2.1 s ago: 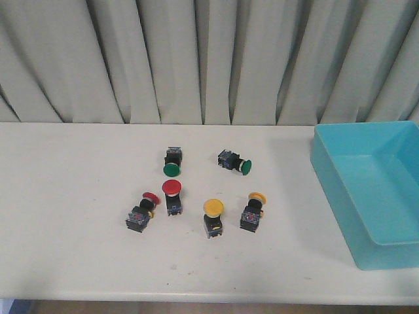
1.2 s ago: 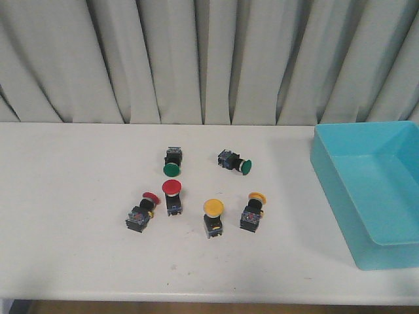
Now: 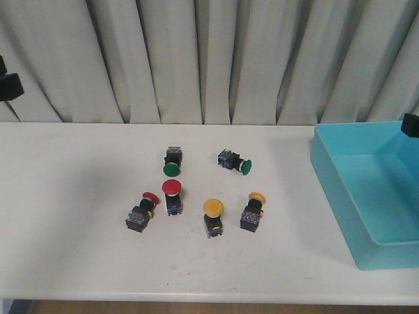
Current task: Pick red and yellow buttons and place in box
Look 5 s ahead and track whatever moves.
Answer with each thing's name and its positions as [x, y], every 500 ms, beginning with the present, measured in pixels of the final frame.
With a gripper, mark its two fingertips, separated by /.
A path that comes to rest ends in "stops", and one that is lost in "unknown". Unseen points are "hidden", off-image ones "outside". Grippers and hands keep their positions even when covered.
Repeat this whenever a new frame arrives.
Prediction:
red mushroom push button: [172, 197] [172, 197] [172, 197] [172, 197] [172, 197] [176, 177] [185, 129] [223, 124] [252, 134] [270, 146] [273, 149]
robot's left gripper: outside [59, 95]/[97, 96] [144, 139]/[172, 142] [166, 165]/[191, 170] [166, 185]/[191, 191] [170, 194]/[188, 198] [175, 164]/[190, 166] [223, 125]/[240, 119] [253, 127]/[271, 116] [275, 148]/[295, 139] [270, 152]/[291, 147]
robot's right gripper: outside [411, 119]/outside [342, 153]/[386, 145] [336, 158]/[378, 152] [335, 158]/[376, 153] [335, 158]/[376, 154] [298, 179]/[335, 163] [254, 180]/[286, 156] [252, 174]/[283, 148] [259, 170]/[277, 153] [260, 172]/[278, 155]

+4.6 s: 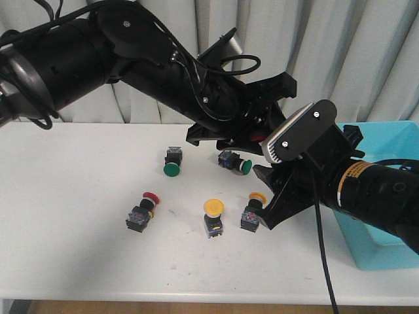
red mushroom push button: [273, 148] [273, 150] [278, 150] [321, 140] [370, 136] [374, 154] [367, 170] [360, 186] [357, 192] stops
robot's left gripper: [275, 149]/[295, 140] [271, 151]/[291, 147] [258, 139]/[289, 136] [222, 94]/[250, 96] [127, 33]/[156, 54] [125, 38]/[154, 58] [125, 41]/[154, 62] [131, 53]/[158, 73] [144, 57]/[172, 73] [173, 93]/[198, 104] [206, 161]/[227, 175]
robot's right gripper: [259, 170]/[277, 153] [260, 172]/[278, 155] [262, 175]/[280, 159] [304, 168]/[325, 158] [394, 135]/[418, 135] [356, 173]/[375, 173] [357, 186]/[374, 187] [352, 191]/[372, 193] [377, 131]/[401, 132] outside [400, 152]/outside

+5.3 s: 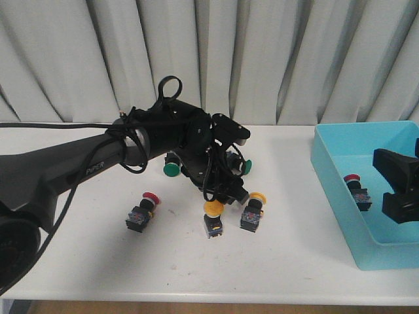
yellow mushroom push button: [213, 218] [213, 218] [213, 218] [214, 217] [224, 194] [263, 134] [284, 131] [282, 130] [280, 129] [280, 128] [359, 102]
robot's left gripper: [213, 185]/[233, 200] [208, 197]/[230, 209] [205, 202]/[227, 214] [210, 214]/[228, 222] [221, 191]/[235, 197] [258, 126]/[277, 128] [281, 122]/[301, 121] [283, 121]/[303, 119] [275, 122]/[297, 127] [269, 106]/[304, 115] [227, 72]/[261, 88]
robot's right gripper: [381, 160]/[413, 150] [379, 159]/[412, 149] [380, 159]/[412, 149] [380, 159]/[412, 149] [363, 166]/[394, 155] [291, 175]/[313, 157] [282, 157]/[304, 139] [280, 148]/[298, 135] [279, 151]/[297, 138] [279, 151]/[297, 138] [339, 128]/[359, 122]

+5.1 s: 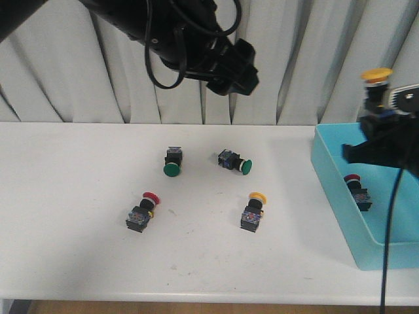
yellow mushroom push button: [378, 96] [402, 136] [398, 158] [387, 175] [377, 190] stops
robot's left gripper: [214, 66]/[248, 85] [184, 60]/[217, 82] [179, 63]/[212, 85] [178, 63]/[211, 85] [178, 64]/[210, 86] [181, 58]/[214, 80] [153, 13]/[186, 34] outside outside outside [1, 141]/[1, 141]
robot's right gripper: [364, 125]/[382, 121] [400, 162]/[417, 163] [368, 183]/[382, 185] [377, 199]/[391, 201] [373, 198]/[396, 202] [396, 104]/outside outside outside outside stops

